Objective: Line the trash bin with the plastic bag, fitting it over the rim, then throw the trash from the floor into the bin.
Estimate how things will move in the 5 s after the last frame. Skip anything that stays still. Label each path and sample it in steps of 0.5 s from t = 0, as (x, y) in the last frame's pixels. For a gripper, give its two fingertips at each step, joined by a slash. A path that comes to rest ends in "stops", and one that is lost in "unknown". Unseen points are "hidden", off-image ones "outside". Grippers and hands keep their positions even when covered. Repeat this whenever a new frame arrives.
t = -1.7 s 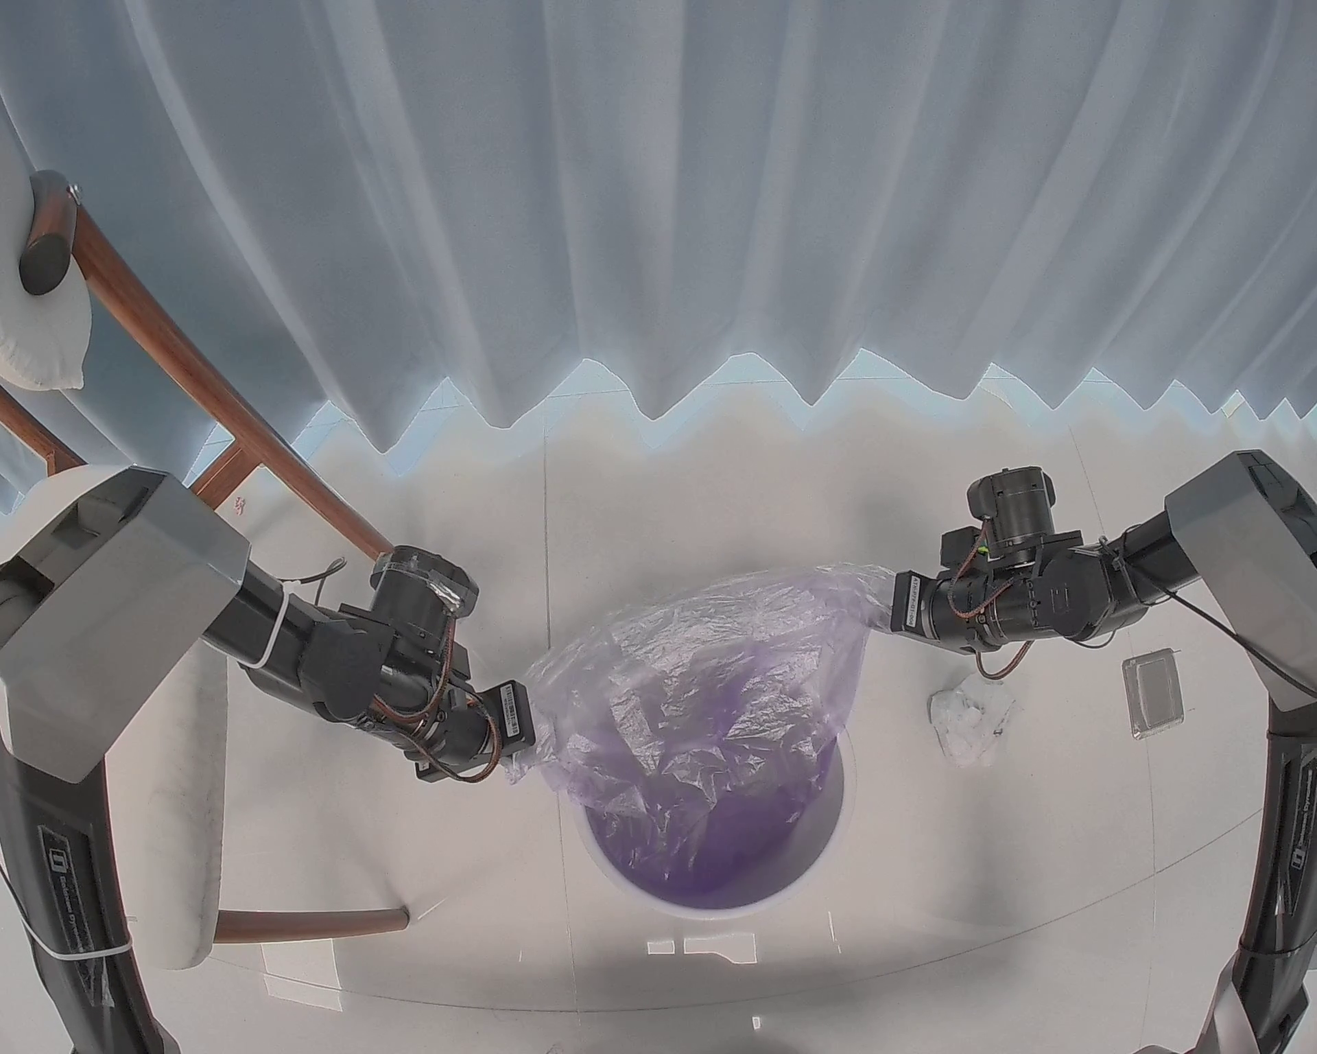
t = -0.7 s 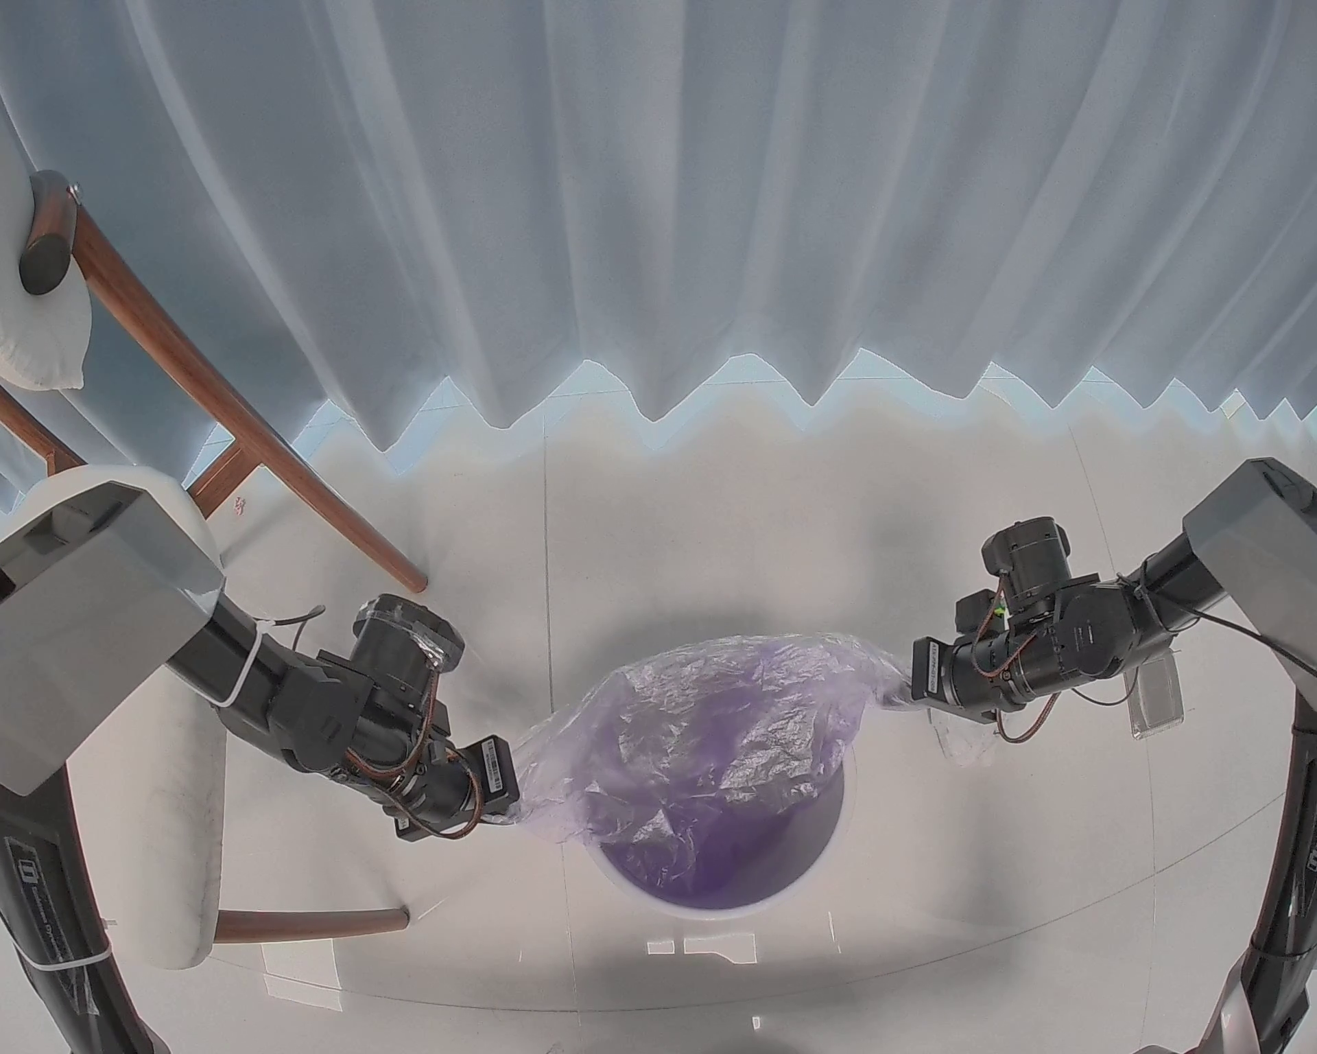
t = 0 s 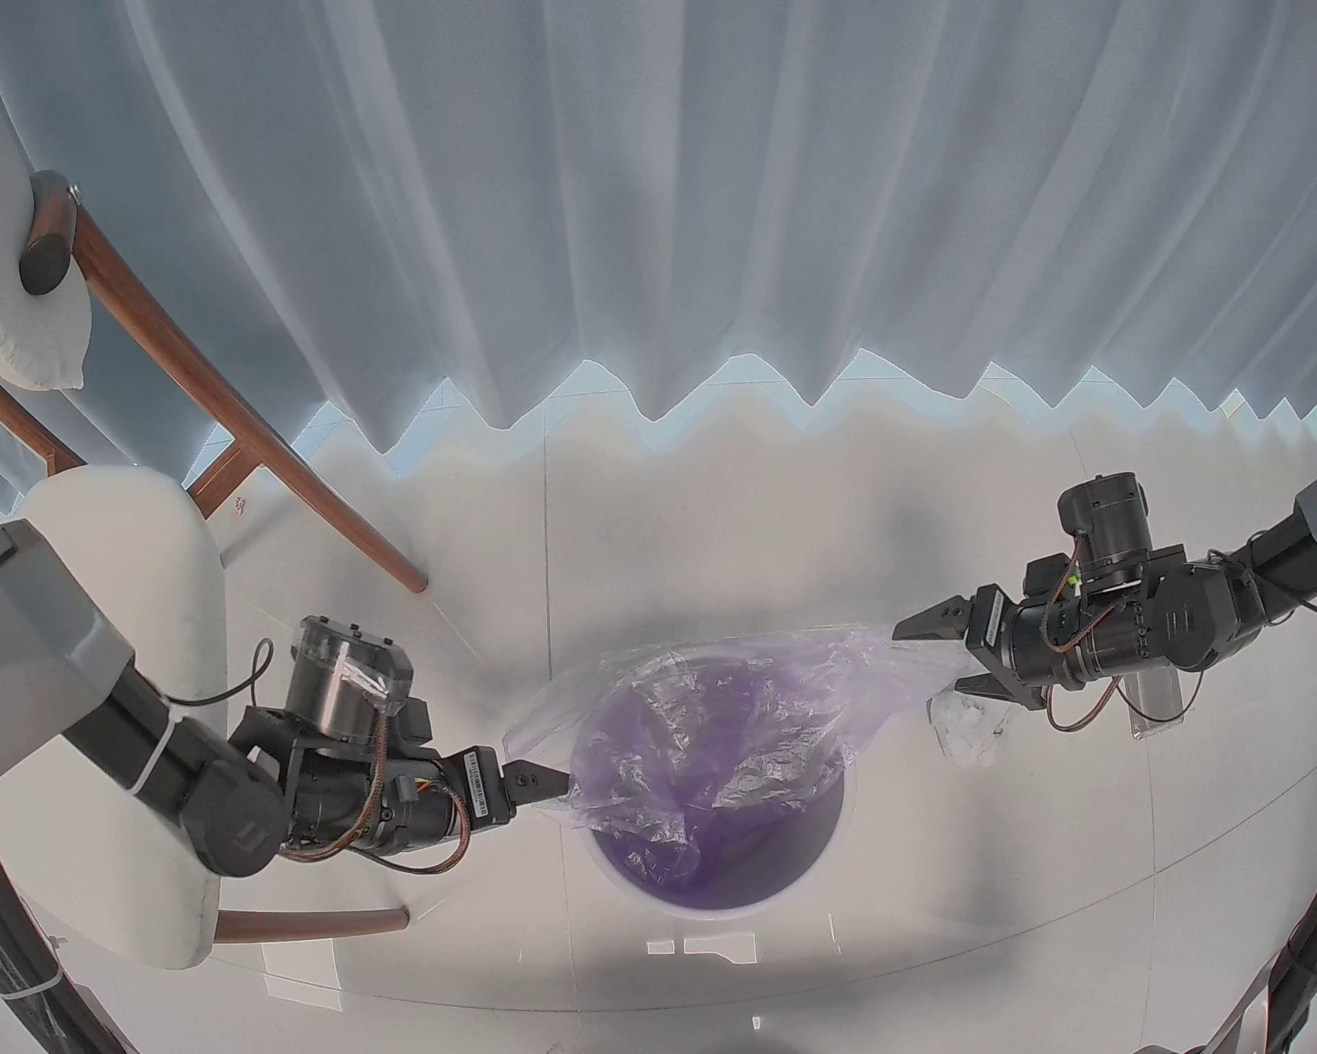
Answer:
purple plastic bag: (724, 751) (713, 753) (701, 754) (696, 755) (718, 750) (741, 745) (764, 758) (767, 762) (761, 767) (751, 792) (754, 803)
robot's left gripper: (482, 818)/(572, 788) (408, 763)/(474, 714) (275, 724)/(295, 674) (268, 752)/(312, 737) (388, 832)/(452, 809) (575, 875)/(678, 805) (652, 821)/(735, 716) (632, 786)/(699, 690) (608, 821)/(612, 816) (582, 947)/(588, 944) (557, 957)/(563, 955)
robot's right gripper: (900, 641)/(960, 690) (896, 622)/(955, 707) (837, 599)/(891, 702) (846, 694)/(851, 702) (885, 798)/(890, 801) (884, 803)/(888, 804) (883, 873)/(888, 872) (884, 881)/(888, 880) (898, 871)/(902, 871) (880, 872)/(884, 872) (884, 911)/(889, 910)

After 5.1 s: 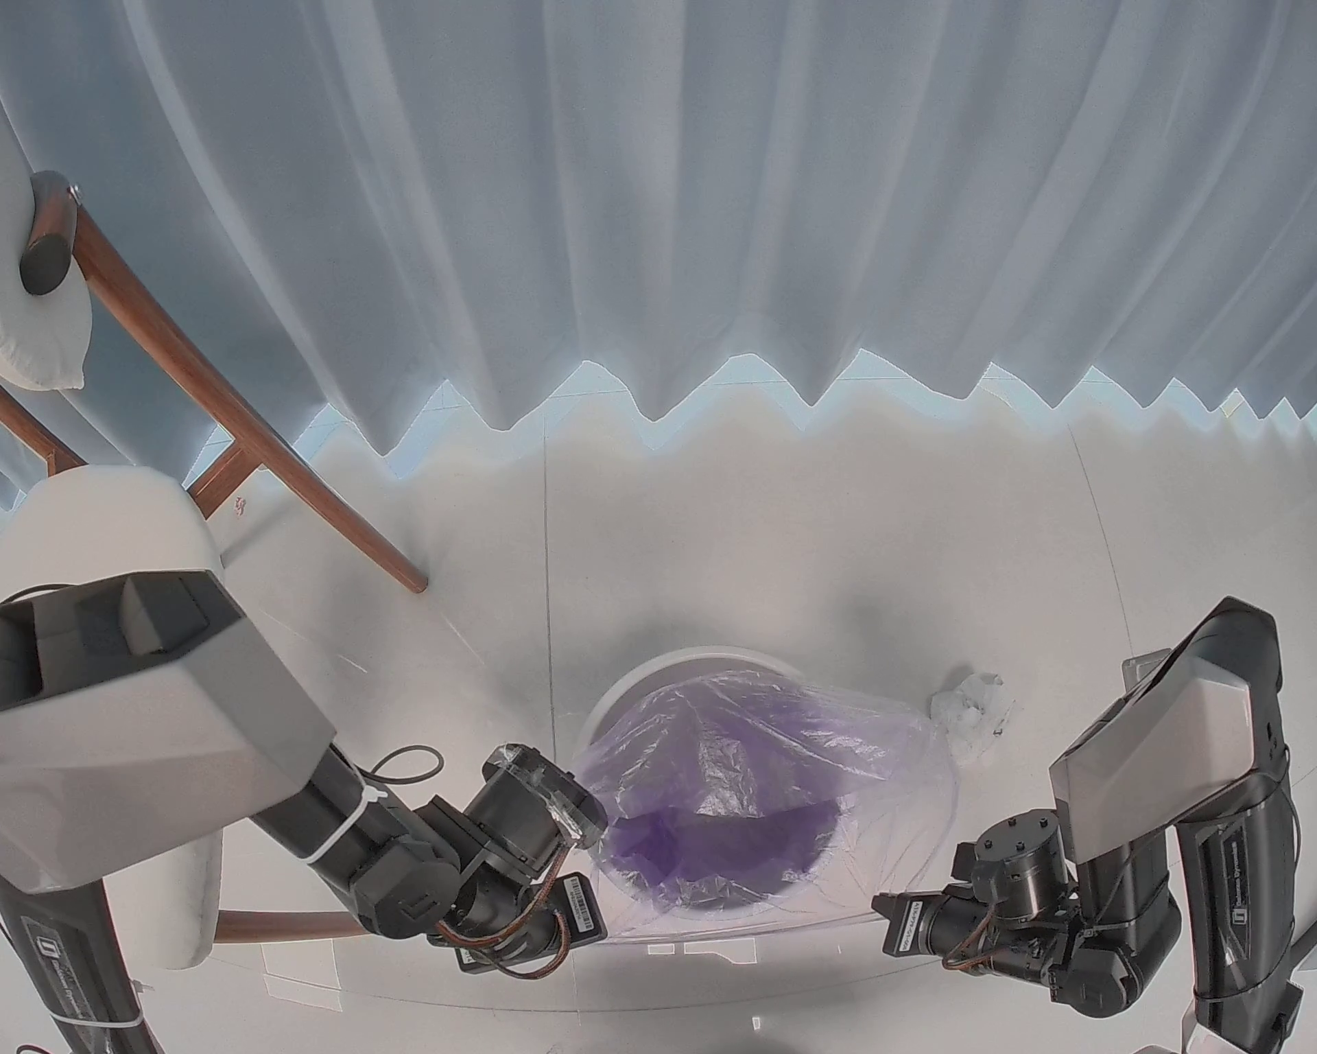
purple plastic bag: (755, 805) (752, 805) (749, 805) (748, 803) (747, 803) (747, 803) (747, 803) (748, 804) (752, 795) (759, 780) (763, 772)
white round trash bin: (710, 782) (712, 781) (714, 780) (723, 779) (726, 778) (726, 778) (730, 778) (745, 777) stops
robot's left gripper: (558, 943)/(563, 941) (555, 909)/(560, 908) (537, 898)/(605, 885) (477, 928)/(594, 920) (474, 850)/(587, 856) (532, 752)/(634, 758) (561, 765)/(657, 777) (603, 773)/(616, 775) (592, 762)/(597, 763) (618, 694)/(623, 694) (631, 673)/(636, 672)
robot's right gripper: (887, 903)/(892, 903) (882, 887)/(887, 887) (859, 884)/(923, 891) (864, 882)/(939, 888) (925, 733)/(990, 728) (932, 680)/(990, 671) (882, 716)/(940, 698) (861, 744)/(918, 718) (892, 726)/(895, 725) (911, 659)/(914, 658) (904, 646)/(941, 640)

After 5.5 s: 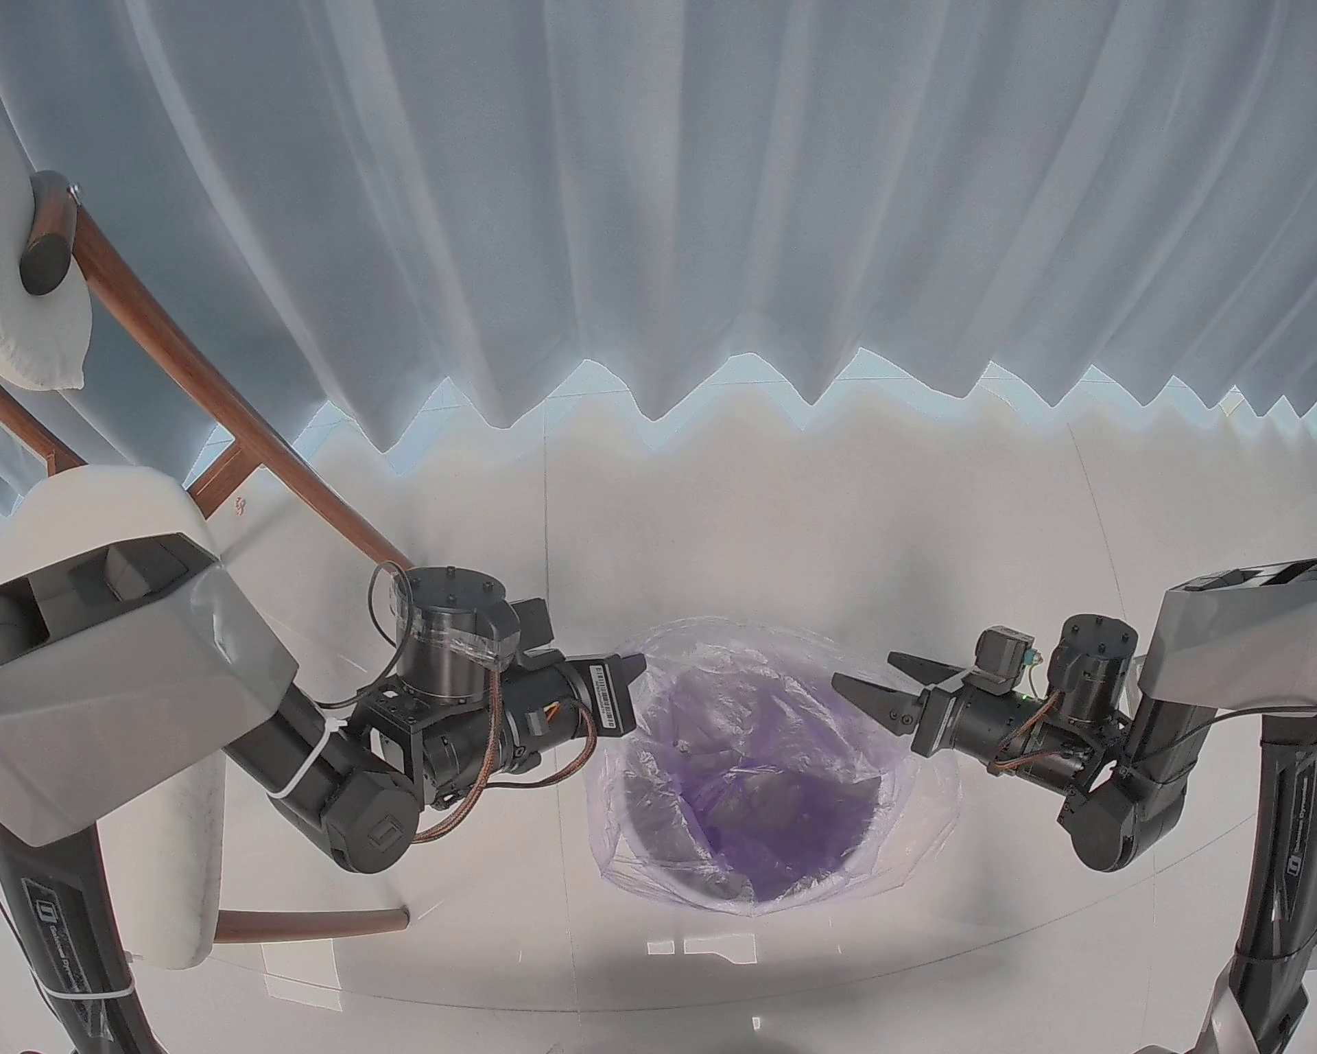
robot's left gripper: (637, 660)/(642, 660) (642, 652)/(647, 652) (650, 634)/(653, 632) (618, 640)/(621, 636) (610, 650)/(612, 647) (601, 689)/(613, 663) (557, 702)/(593, 623) (550, 794)/(607, 733) (544, 816)/(605, 758) (531, 814)/(608, 770) (520, 818)/(604, 788)
robot's right gripper: (842, 684)/(895, 666) (867, 670)/(871, 669) (878, 609)/(880, 610) (868, 635)/(871, 637) (864, 656)/(867, 658) (874, 672)/(878, 676) (900, 655)/(931, 705) (926, 700)/(958, 753) (907, 743)/(950, 783) (886, 763)/(939, 783) (889, 764)/(944, 783)

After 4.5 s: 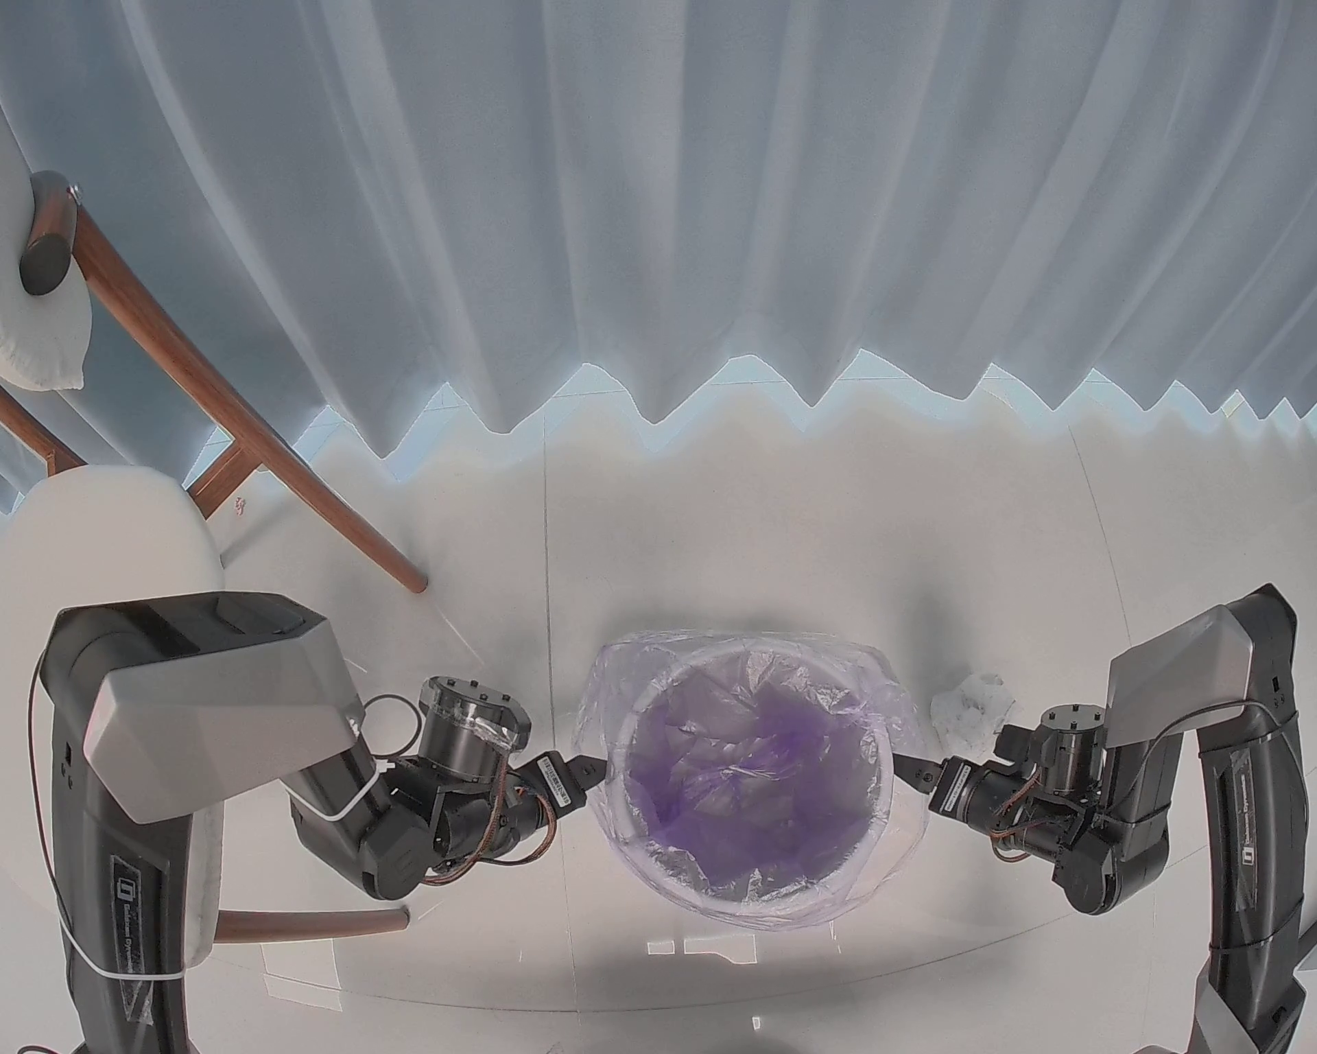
purple plastic bag: (755, 776) (754, 776) (753, 776) (752, 776) (751, 776) (750, 772) (746, 734) (742, 680) stops
white round trash bin: (753, 776) (753, 776) (753, 776) (753, 776) (753, 776) (753, 772) (751, 733) (747, 678) (747, 669) stops
robot's left gripper: (531, 814)/(608, 770) (520, 818)/(604, 788) (517, 792)/(596, 749) (528, 802)/(612, 757) (545, 835)/(630, 798) (537, 844)/(620, 811) (524, 867)/(607, 834) (552, 863)/(635, 832) (554, 834)/(629, 797) (583, 810)/(655, 772) (593, 804)/(666, 765)
robot's right gripper: (886, 763)/(939, 783) (889, 764)/(944, 783) (908, 758)/(960, 784) (925, 768)/(974, 804) (920, 772)/(970, 807) (924, 790)/(975, 825) (924, 795)/(977, 829) (889, 775)/(943, 805) (873, 755)/(927, 786) stops

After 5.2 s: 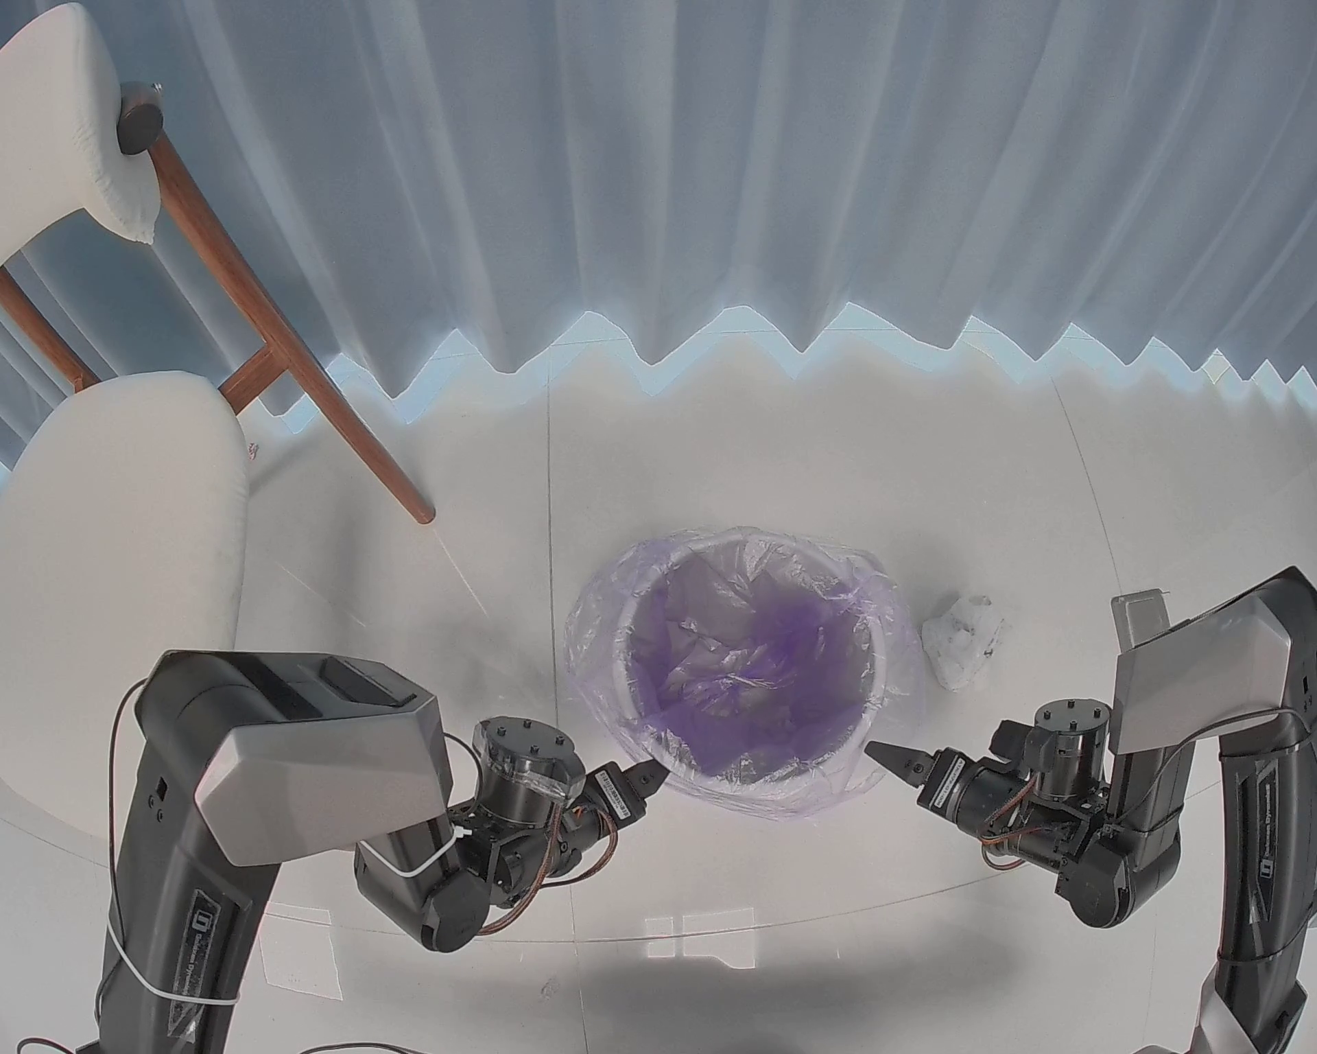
purple plastic bag: (745, 669) (747, 667) (750, 665) (750, 665) (747, 663) (747, 665) (746, 666) (745, 667) (745, 667) (737, 690) (720, 716)
white round trash bin: (749, 667) (750, 666) (751, 665) (751, 665) (751, 665) (751, 665) (751, 665) (751, 665) (751, 665) (739, 690) (735, 718)
robot's left gripper: (593, 802)/(667, 762) (573, 793)/(655, 761) (571, 792)/(654, 761) (557, 819)/(644, 792) (543, 816)/(632, 792) (531, 834)/(625, 811) (504, 817)/(601, 789) (462, 802)/(548, 757) (455, 769)/(515, 701) (462, 784)/(517, 718) (469, 786)/(525, 722)
robot's right gripper: (873, 754)/(926, 785) (876, 760)/(931, 791) (866, 757)/(923, 788) (870, 748)/(931, 779) (869, 736)/(932, 767) (883, 730)/(947, 764) (911, 702)/(970, 752) (863, 704)/(933, 758) (805, 713)/(883, 759) (831, 736)/(841, 741) (837, 711)/(848, 711)

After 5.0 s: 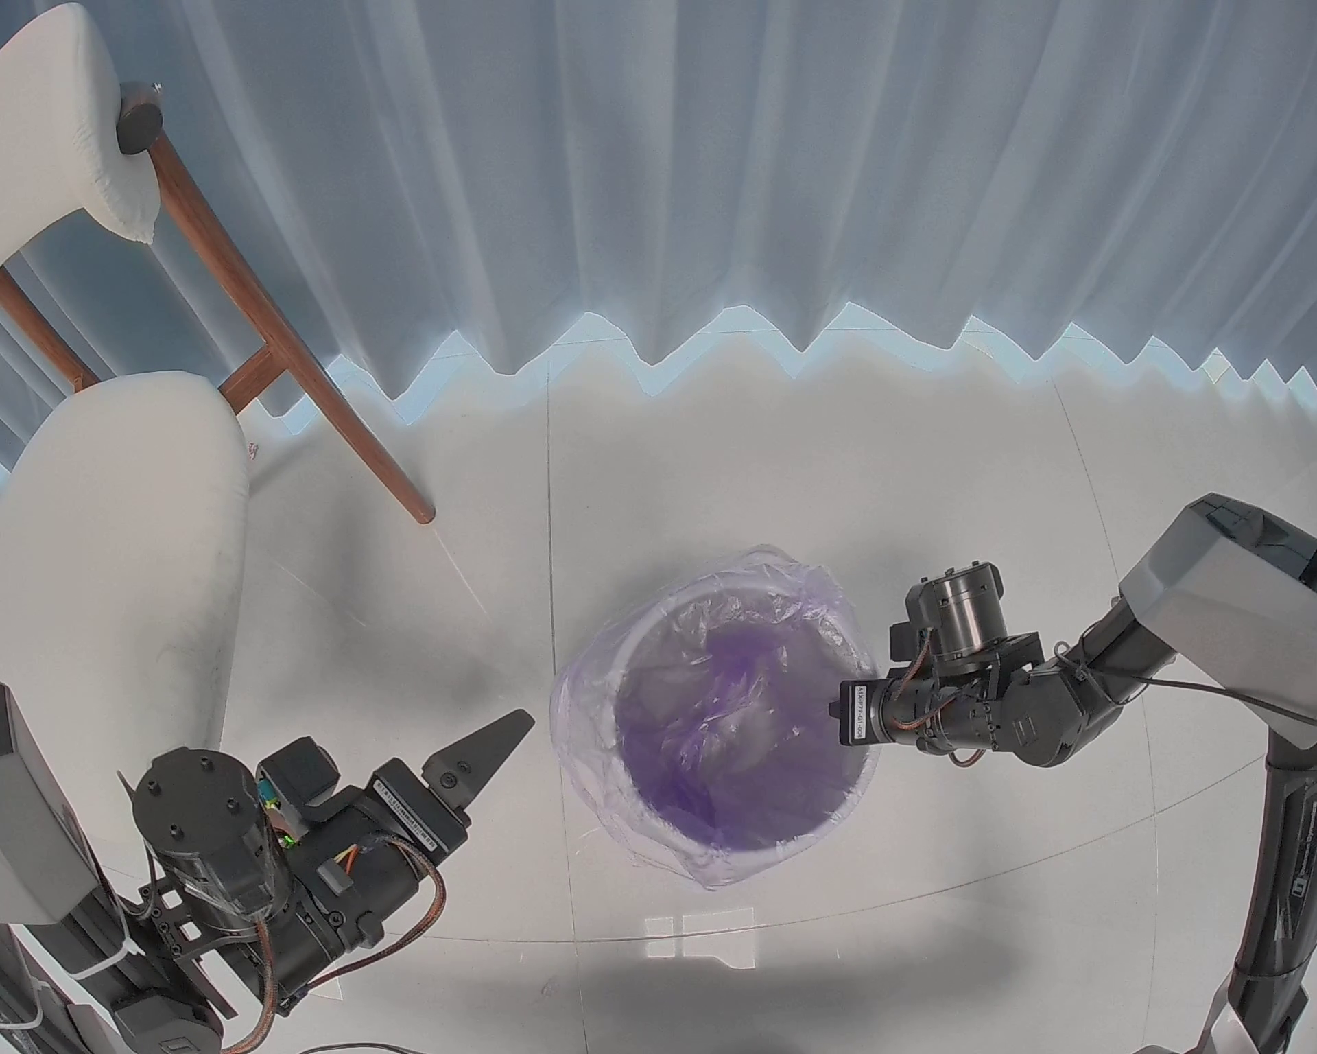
purple plastic bag: (720, 716) (739, 727) (767, 720) (769, 747) (756, 766) stops
white round trash bin: (735, 718) (757, 733) (782, 717) (778, 740) (763, 763) stops
robot's left gripper: (469, 786)/(525, 722) (461, 799)/(519, 739) (463, 803)/(521, 744) (463, 804)/(523, 745) (477, 808)/(543, 755) (510, 826)/(594, 795) (510, 807)/(584, 772) (541, 766)/(609, 727) (557, 759)/(627, 724) (555, 758)/(631, 732) (547, 748)/(626, 724)
robot's right gripper: (837, 711)/(848, 711) (834, 680)/(843, 675) (836, 664)/(844, 656) (804, 678)/(861, 621) (791, 648)/(854, 587) (797, 577)/(877, 566) (848, 606)/(920, 624) (904, 632)/(972, 655) (922, 637)/(989, 662) (928, 657)/(994, 680) (938, 675)/(1003, 697)

